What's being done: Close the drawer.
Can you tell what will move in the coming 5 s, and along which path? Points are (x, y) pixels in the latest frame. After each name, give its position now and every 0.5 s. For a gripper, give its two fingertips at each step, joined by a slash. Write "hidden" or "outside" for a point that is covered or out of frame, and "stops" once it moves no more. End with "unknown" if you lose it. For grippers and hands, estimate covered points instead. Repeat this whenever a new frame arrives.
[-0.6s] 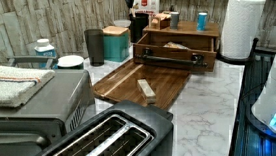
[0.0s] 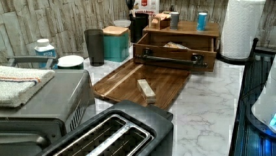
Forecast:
robot gripper: outside outside outside (157, 84)/(154, 82) (159, 83)/(156, 82) (161, 83)/(159, 82) (160, 78)/(159, 76) (169, 73)/(168, 71) (179, 72)/(177, 70) (175, 68)/(174, 67) (172, 65)/(172, 64)

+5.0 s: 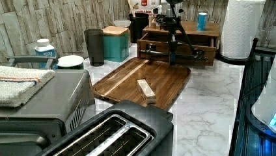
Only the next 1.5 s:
robot gripper: (172, 65)/(172, 64) (171, 61)/(171, 60) (171, 57)/(171, 55) (170, 53)/(170, 52)

